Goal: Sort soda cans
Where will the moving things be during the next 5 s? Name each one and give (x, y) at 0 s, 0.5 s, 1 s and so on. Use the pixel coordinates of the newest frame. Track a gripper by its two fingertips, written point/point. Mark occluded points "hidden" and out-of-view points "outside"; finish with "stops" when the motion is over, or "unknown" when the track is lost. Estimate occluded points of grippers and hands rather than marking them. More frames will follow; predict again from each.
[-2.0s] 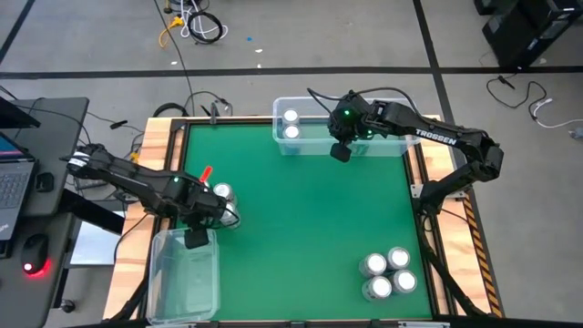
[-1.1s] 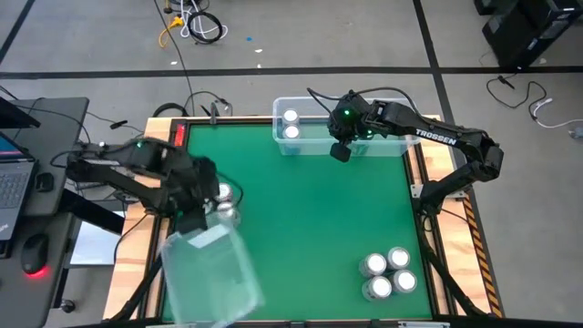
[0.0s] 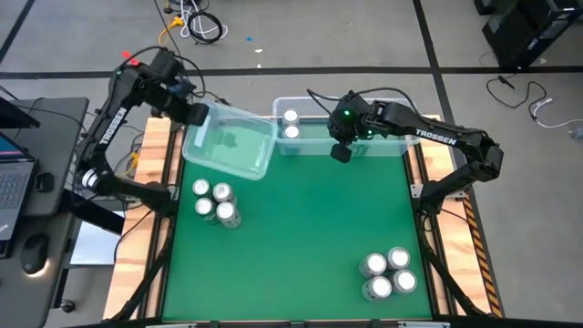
clear plastic bin: (230, 140) (229, 143) (230, 142) (230, 145) (230, 148) (230, 143) (229, 135) (229, 135) (230, 132) stops
robot's left gripper: (197, 123)/(198, 123) (197, 128)/(198, 128) (200, 126)/(203, 126) (197, 124)/(205, 127) (213, 99)/(217, 102) (229, 116)/(229, 117) (233, 143)/(233, 143) (255, 166)/(255, 166) (260, 157)/(260, 157) (256, 154)/(256, 154) (239, 154)/(239, 154)
robot's right gripper: (331, 137)/(331, 137) (328, 139)/(328, 139) (317, 139)/(317, 139) (312, 136)/(312, 136) (275, 156)/(275, 156) (255, 168)/(255, 168) (259, 144)/(259, 144) (287, 133)/(287, 133) (305, 135)/(305, 135) (321, 138)/(321, 138) (321, 152)/(321, 152)

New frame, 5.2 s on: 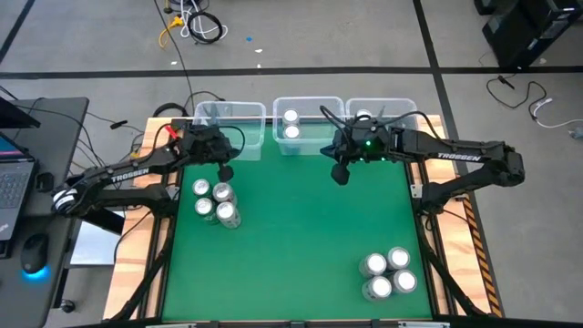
robot's left gripper: (241, 151)/(241, 151) (241, 148)/(241, 148) (239, 141)/(239, 141) (239, 140)/(239, 140) (238, 138)/(238, 138) (238, 138)/(238, 138) (239, 140)/(239, 140) (238, 138)/(238, 138) (238, 138)/(239, 138) (238, 146)/(238, 146) (234, 169)/(234, 169)
robot's right gripper: (321, 152)/(321, 152) (283, 167)/(283, 166) (242, 202)/(243, 190) (228, 221)/(230, 200) (227, 221)/(229, 201) (231, 219)/(233, 203) (249, 211)/(249, 199) (233, 217)/(235, 199) (229, 217)/(231, 199) (241, 203)/(242, 185) (271, 177)/(271, 177)

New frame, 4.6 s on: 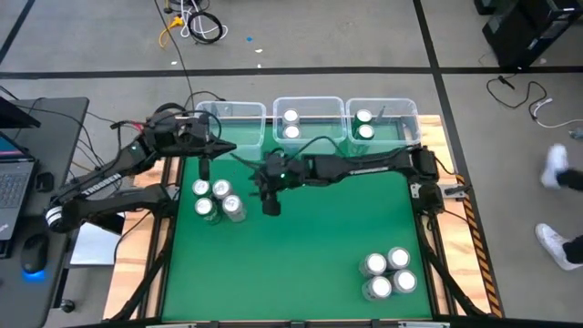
silver soda can: (234, 208) (234, 208) (234, 208) (234, 208) (234, 208) (234, 208) (235, 208) (239, 202) (238, 164) (227, 124) (217, 119)
robot's left gripper: (236, 146)/(236, 146) (236, 175)/(236, 175) (231, 199)/(231, 200) (235, 200)/(233, 216) (234, 193)/(230, 215) (237, 191)/(233, 213) (234, 195)/(230, 217) (238, 195)/(236, 212) (229, 146)/(237, 161) (209, 112)/(223, 119) (206, 113)/(221, 118)
robot's right gripper: (249, 193)/(250, 179) (274, 178)/(274, 178) (283, 183)/(283, 183) (284, 186)/(284, 186) stops

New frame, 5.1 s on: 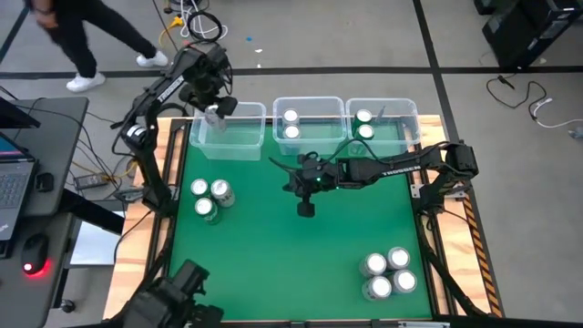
robot's left gripper: (206, 113)/(221, 118) (213, 110)/(227, 115) (213, 120)/(227, 125) (207, 115)/(224, 124) (205, 104)/(220, 112) (209, 112)/(224, 120) (206, 113)/(221, 122) (201, 106)/(217, 117) (234, 120)/(238, 125) (233, 141)/(233, 141) (240, 168)/(240, 168)

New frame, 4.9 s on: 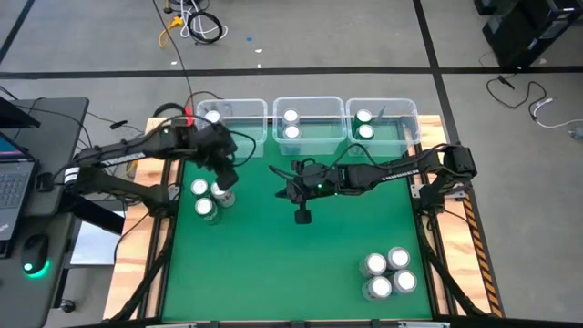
silver soda can: (222, 193) (222, 193) (222, 193) (222, 193) (222, 193) (221, 194) (223, 193) (232, 178) (227, 142) (216, 127) (208, 133)
robot's left gripper: (234, 165)/(234, 166) (231, 181)/(234, 187) (217, 177)/(226, 191) (214, 178)/(223, 194) (216, 177)/(224, 194) (213, 182)/(220, 199) (218, 182)/(223, 196) (220, 168)/(227, 180) (216, 134)/(226, 143) (198, 116)/(210, 123) (193, 131)/(205, 138)

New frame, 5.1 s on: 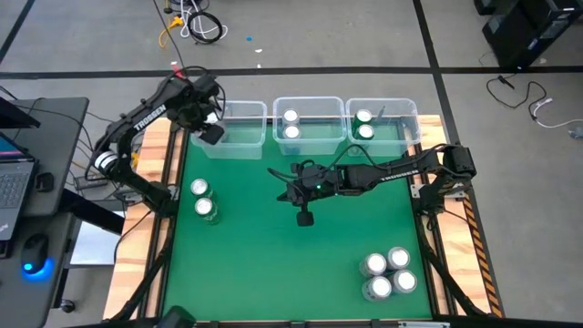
robot's left gripper: (195, 133)/(206, 140) (201, 135)/(212, 142) (205, 136)/(215, 143) (199, 132)/(215, 144) (196, 132)/(211, 144) (201, 112)/(216, 124) (224, 99)/(228, 104) (222, 110)/(223, 110) (224, 137)/(224, 138) (225, 140)/(225, 141) (226, 143)/(226, 143)
robot's right gripper: (278, 200)/(278, 200) (277, 199)/(277, 199) (277, 199)/(277, 199) (277, 199)/(277, 199) (277, 199)/(277, 199) (274, 196)/(274, 196) (244, 180)/(244, 180) (242, 158)/(242, 158) (253, 139)/(253, 139) (247, 149)/(247, 149) (264, 145)/(264, 145)

